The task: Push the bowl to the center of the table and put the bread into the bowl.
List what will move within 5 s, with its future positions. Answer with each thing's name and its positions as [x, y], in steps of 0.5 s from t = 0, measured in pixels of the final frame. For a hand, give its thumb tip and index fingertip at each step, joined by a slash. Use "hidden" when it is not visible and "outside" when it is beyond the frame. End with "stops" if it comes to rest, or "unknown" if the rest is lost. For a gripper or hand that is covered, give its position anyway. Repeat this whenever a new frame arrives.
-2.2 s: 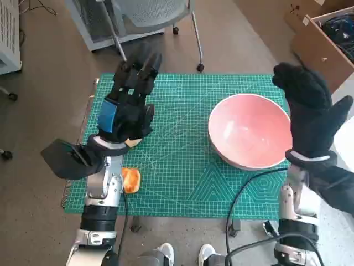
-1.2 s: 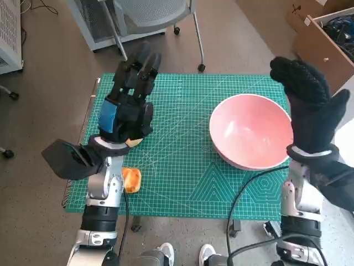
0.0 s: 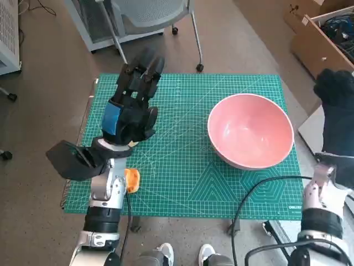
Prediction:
pink bowl: [251, 132] [251, 132] [242, 131] [226, 132] [209, 133] [198, 134] stops
left robot hand: [154, 109]/[150, 50] [155, 109]/[150, 52] [153, 111]/[147, 53] [148, 112]/[142, 55] [142, 113]/[136, 57] [138, 113]/[131, 57] [138, 113]/[130, 57] [136, 117]/[129, 62] [128, 142]/[130, 87] [120, 167]/[130, 112] [115, 196]/[135, 143]
right robot hand: [353, 94]/[325, 73] [348, 93]/[316, 81] [327, 95]/[297, 87] [302, 91]/[274, 85] [280, 83]/[252, 79] [275, 76]/[245, 71] [297, 70]/[260, 59] [314, 67]/[272, 51] [315, 73]/[267, 54] [316, 79]/[263, 57] [317, 83]/[259, 59]

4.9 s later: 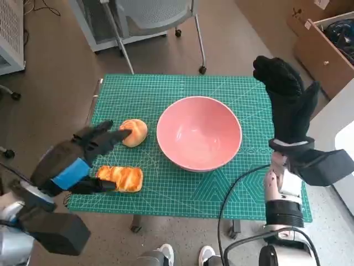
rectangular golden bread: [119, 180] [119, 180] [119, 180] [120, 177] [121, 172] [121, 167] [121, 161] [140, 149] [171, 134] [193, 125] [199, 127]
left robot hand: [113, 186]/[130, 132] [118, 208]/[140, 158] [116, 205]/[140, 164] [116, 197]/[140, 164] [121, 188]/[141, 161] [121, 183]/[142, 156] [121, 178]/[143, 150] [139, 166]/[163, 139] [170, 150]/[195, 124] [189, 140]/[215, 112] [193, 139]/[217, 104]
right robot hand: [317, 84]/[259, 59] [318, 79]/[258, 56] [320, 78]/[259, 55] [322, 79]/[259, 55] [323, 78]/[259, 54] [323, 79]/[259, 56] [322, 79]/[259, 57] [324, 81]/[261, 58] [328, 84]/[263, 59] [332, 87]/[267, 60] [338, 92]/[273, 63]

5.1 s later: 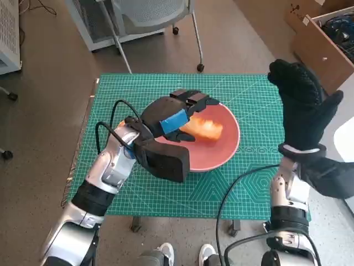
rectangular golden bread: [200, 127] [195, 140] [194, 146] stops
round bread bun: [131, 133] [131, 133] [131, 133] [131, 133] [131, 133] [131, 133] hidden hidden [132, 127] [132, 115] [149, 107]
left robot hand: [194, 139]/[218, 103] [187, 138]/[208, 92] [171, 135]/[186, 85] [147, 132]/[157, 80] [132, 135]/[140, 85] [130, 147]/[139, 105] [127, 151]/[139, 120] [127, 147]/[139, 117] [128, 142]/[140, 115] [127, 128]/[142, 101] [141, 121]/[160, 90]
right robot hand: [340, 93]/[274, 64] [336, 93]/[271, 64] [333, 92]/[269, 65] [330, 92]/[267, 65] [328, 90]/[266, 65] [327, 88]/[265, 64] [327, 86]/[264, 63] [327, 87]/[264, 64] [327, 89]/[264, 64] [326, 91]/[263, 65] [325, 91]/[262, 65]

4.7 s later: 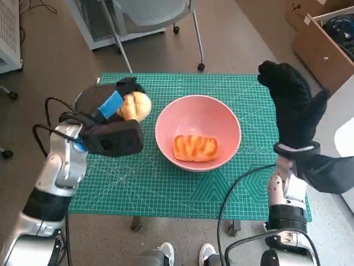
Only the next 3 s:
round bread bun: [134, 106] [159, 107] [181, 116] [191, 119] [194, 114] [200, 116] [203, 119]
left robot hand: [128, 120]/[144, 92] [149, 122]/[170, 89] [171, 132]/[194, 98] [183, 137]/[204, 95] [188, 135]/[200, 80] [183, 122]/[182, 61] [168, 100]/[157, 34]

